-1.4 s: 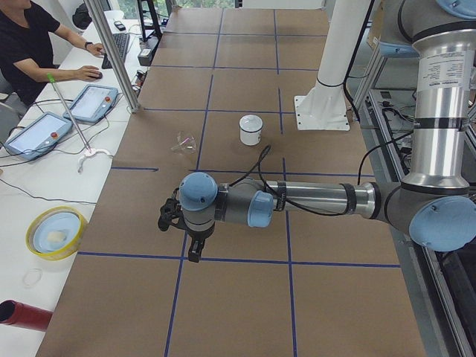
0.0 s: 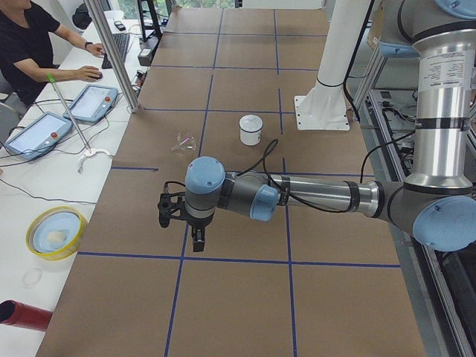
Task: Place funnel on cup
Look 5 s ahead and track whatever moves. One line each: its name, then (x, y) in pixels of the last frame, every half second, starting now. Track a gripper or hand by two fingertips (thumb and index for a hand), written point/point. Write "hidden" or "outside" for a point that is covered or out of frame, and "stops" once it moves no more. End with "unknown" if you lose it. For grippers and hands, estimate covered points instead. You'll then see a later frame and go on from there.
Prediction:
robot's left gripper: (197, 247)/(197, 220) (201, 215)/(198, 191) (214, 164)/(209, 144) (229, 124)/(221, 110) (246, 120)/(238, 108) (250, 123)/(241, 113) (254, 124)/(246, 114) (253, 123)/(247, 116) (252, 122)/(248, 118) (246, 112)/(242, 107) (245, 120)/(241, 116)

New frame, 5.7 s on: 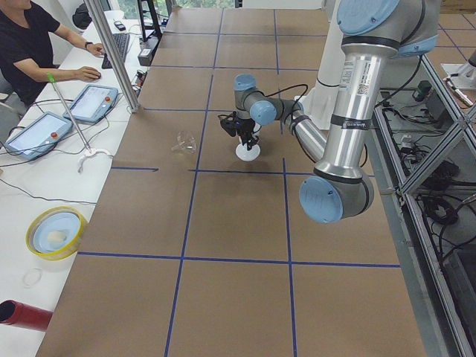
human hand on the left: (97, 69)/(101, 74) (97, 69)/(101, 74) (96, 69)/(101, 73) (96, 68)/(101, 73) (86, 72)/(90, 76) (49, 86)/(49, 92) (18, 97)/(15, 103) (13, 95)/(10, 101) (22, 92)/(20, 98) (32, 90)/(29, 96) (41, 79)/(40, 85)
human hand on the right: (100, 56)/(106, 53) (100, 56)/(106, 53) (100, 56)/(106, 53) (100, 56)/(106, 53) (93, 56)/(98, 54) (65, 57)/(71, 57) (44, 58)/(50, 59) (46, 58)/(51, 59) (50, 56)/(55, 58) (54, 55)/(59, 57) (55, 56)/(60, 59)
robot's left gripper: (249, 150)/(245, 146) (252, 156)/(248, 151) (254, 159)/(249, 153) (246, 146)/(236, 137) (217, 130)/(205, 120) (196, 134)/(181, 124) (193, 136)/(178, 127) (187, 134)/(173, 125) (182, 138)/(169, 130) stops

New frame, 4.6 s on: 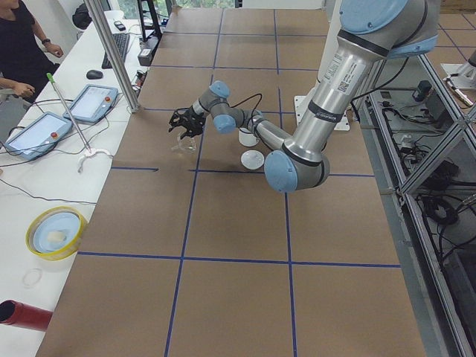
clear funnel: (184, 144) (184, 144) (183, 145) (184, 144) (189, 135) (195, 127) (214, 119) (232, 110) (244, 110) (254, 113) (253, 115)
human hand on the left: (33, 89)/(31, 95) (42, 76)/(42, 82) (51, 63)/(53, 69) (59, 51)/(62, 57) (59, 51)/(62, 57) (59, 51)/(62, 57) (58, 53)/(62, 59) (57, 56)/(62, 61) (58, 59)/(63, 63) (58, 62)/(63, 66) (55, 66)/(60, 69)
robot's left gripper: (181, 139)/(170, 132) (180, 138)/(172, 133) (179, 138)/(175, 135) (178, 138)/(177, 137) (178, 129)/(177, 129) (188, 118)/(188, 118) (209, 113)/(209, 113) (224, 104)/(223, 104) (236, 102)/(235, 102) (243, 108)/(243, 108) (242, 114)/(242, 114)

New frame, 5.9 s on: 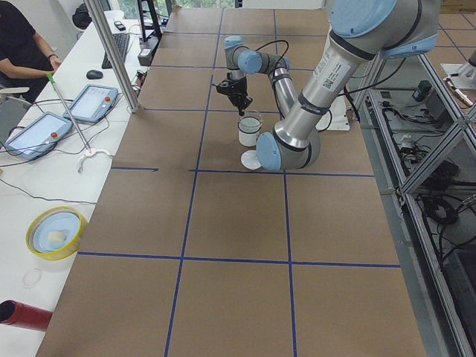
robot's left gripper: (243, 116)/(242, 116) (242, 117)/(241, 117) (242, 118)/(241, 118) (243, 118)/(239, 117) (243, 117)/(232, 110) (215, 131)/(211, 119) (195, 180)/(198, 162) (192, 247)/(198, 221) (206, 272)/(207, 244) (192, 273)/(197, 244) (190, 260)/(196, 233)

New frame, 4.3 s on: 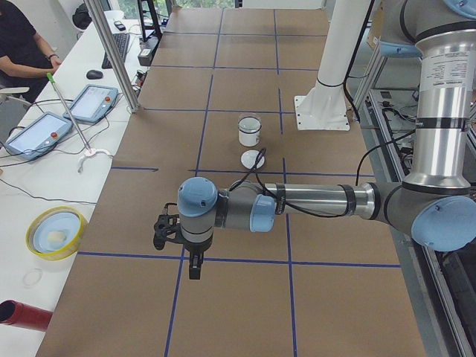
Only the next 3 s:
robot's left gripper: (196, 273)/(200, 245) (188, 267)/(194, 239) (197, 249)/(203, 223) (204, 254)/(211, 228) (206, 253)/(213, 226) (207, 259)/(213, 231) (208, 259)/(212, 231)

